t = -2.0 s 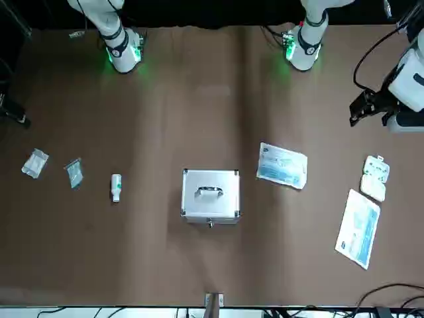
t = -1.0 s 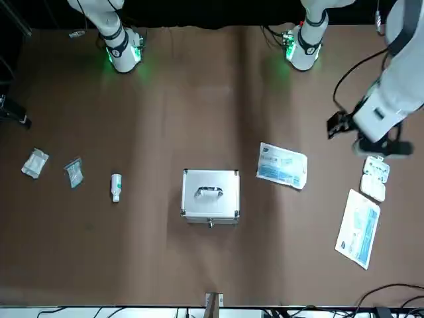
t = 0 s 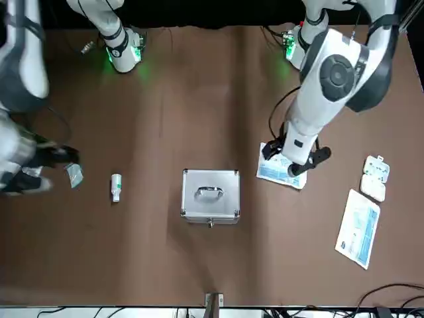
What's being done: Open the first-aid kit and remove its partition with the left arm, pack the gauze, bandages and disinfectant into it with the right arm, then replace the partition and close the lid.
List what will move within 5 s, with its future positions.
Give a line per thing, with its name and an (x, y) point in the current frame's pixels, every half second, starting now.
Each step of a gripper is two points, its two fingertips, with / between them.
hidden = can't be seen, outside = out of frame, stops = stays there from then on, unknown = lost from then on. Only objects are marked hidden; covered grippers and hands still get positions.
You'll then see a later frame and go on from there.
left gripper: (78, 152)/(78, 162) (141, 185)/(141, 192) (157, 191)/(159, 204) (169, 196)/(174, 215) (180, 200)/(188, 224) (182, 198)/(189, 223) stops
right gripper: (267, 159)/(264, 153) (251, 163)/(248, 158) (243, 173)/(239, 169) (236, 184)/(230, 181) (229, 193)/(223, 191) (224, 194)/(218, 193) (219, 197)/(213, 195) stops

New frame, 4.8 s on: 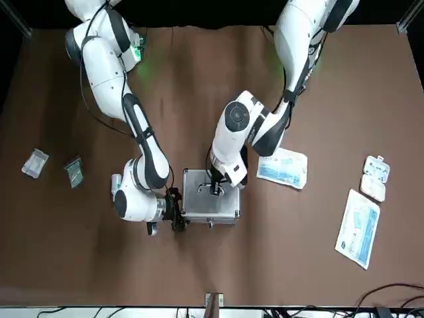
silver first-aid case: (211, 197) (211, 197) (211, 196) (211, 194) (211, 193) (211, 192) (211, 191) (211, 188) (211, 184) (211, 180) (211, 180)
left gripper: (182, 197)/(190, 223) (182, 197)/(190, 223) (182, 197)/(190, 223) (182, 197)/(190, 223) (183, 197)/(190, 223) (183, 197)/(190, 223) (183, 197)/(190, 222) (183, 197)/(190, 222) (183, 197)/(190, 222) (183, 197)/(190, 222) (177, 203)/(182, 229)
right gripper: (218, 195)/(211, 193) (218, 195)/(212, 193) (218, 195)/(212, 193) (218, 184)/(212, 183) (217, 174)/(212, 173) (216, 168)/(211, 167) (216, 164)/(210, 164) (216, 159)/(210, 158) (214, 150)/(209, 149) (213, 139)/(207, 138) (217, 142)/(211, 140)

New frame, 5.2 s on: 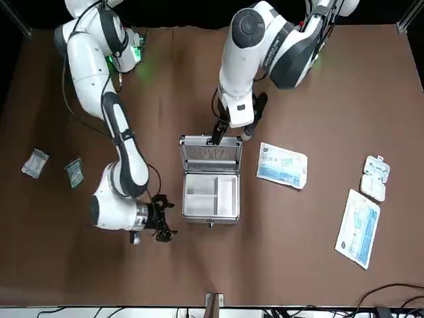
left gripper: (174, 205)/(178, 233) (148, 211)/(153, 237) (117, 204)/(128, 226) (110, 204)/(107, 211) (102, 191)/(101, 197) (114, 186)/(113, 193) (120, 185)/(120, 191) (123, 181)/(121, 187) (123, 180)/(113, 187) stops
right gripper: (219, 144)/(213, 143) (218, 155)/(213, 153) (213, 172)/(207, 166) (208, 185)/(203, 178) (207, 193)/(203, 186) (205, 190)/(201, 183) (211, 195)/(206, 188) (211, 195)/(207, 189) (213, 195)/(208, 189) stops

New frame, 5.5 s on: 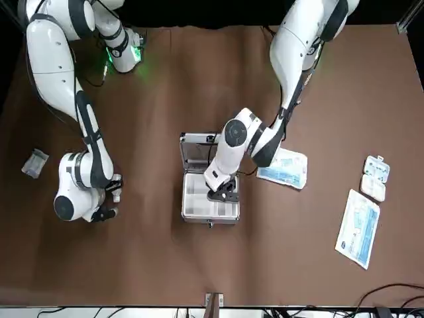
white plastic partition tray: (211, 195) (211, 195) (211, 195) (209, 196) (210, 200) (222, 210) (253, 220) (283, 222) (299, 230) (288, 240) (285, 241)
white disinfectant bottle: (117, 187) (117, 187) (117, 187) (117, 187) (117, 187) (117, 187) (118, 186) (124, 185) (149, 193) (186, 198) (206, 199)
left gripper: (123, 182)/(112, 187) (123, 182)/(112, 187) (123, 182)/(112, 187) (123, 182)/(112, 187) (123, 182)/(112, 187) (123, 181)/(112, 187) (124, 181)/(113, 186) (131, 180)/(120, 185) (158, 190)/(145, 192) (194, 195)/(182, 193) (211, 189)/(200, 189)
right gripper: (216, 192)/(212, 190) (216, 192)/(213, 190) (216, 192)/(213, 190) (214, 191)/(211, 189) (215, 193)/(211, 190) (227, 200)/(223, 198) (258, 211)/(254, 208) (289, 215)/(286, 212) (306, 224)/(302, 221) (294, 234)/(290, 232) (290, 235)/(286, 232)

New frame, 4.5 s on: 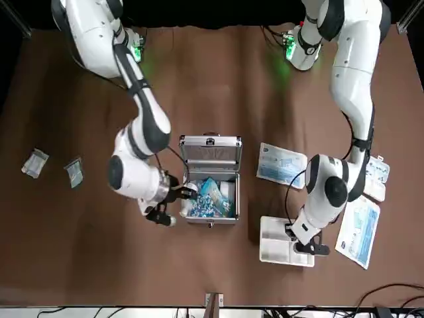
white disinfectant bottle: (189, 199) (207, 199) (202, 202) stops
bandage roll in bluish wrapper: (74, 173) (74, 173) (74, 173) (74, 173) (74, 173) (74, 173) (74, 173) (75, 173) (76, 173) (79, 176) (86, 182)
left gripper: (197, 195)/(185, 193) (212, 189)/(202, 189) (201, 194)/(195, 197) (166, 197)/(162, 204) (112, 192)/(110, 198) (89, 185)/(85, 191) (86, 176)/(77, 183) (83, 173)/(71, 178) (82, 172)/(72, 177) (83, 175)/(76, 178) (90, 184)/(84, 187)
right gripper: (293, 235)/(289, 233) (290, 235)/(286, 232) (293, 243)/(289, 236) (310, 227)/(306, 218) (321, 194)/(318, 184) (327, 169)/(324, 158) (329, 148)/(328, 137) (333, 130)/(333, 119) (339, 129)/(339, 119) (349, 132)/(349, 123) (355, 137)/(355, 128)

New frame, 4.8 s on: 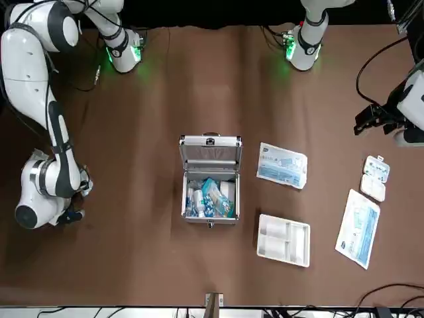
bandage roll in bluish wrapper: (83, 181) (89, 183) (129, 188) (171, 193) (205, 195) (215, 195) (213, 198) stops
left gripper: (88, 184)/(81, 186) (94, 184)/(87, 188) (132, 188)/(126, 193) (172, 192)/(167, 199) (206, 193)/(201, 200) (219, 191)/(215, 198) (215, 201)/(212, 207) (169, 196)/(167, 204) (103, 181)/(101, 188) (55, 167)/(53, 173) (46, 157)/(44, 163)
right gripper: (356, 135)/(356, 126) (354, 141)/(353, 131) (356, 146)/(355, 137) (358, 151)/(357, 142) (359, 155)/(357, 146) (357, 156)/(355, 146) (353, 156)/(352, 146) (349, 155)/(348, 145) stops

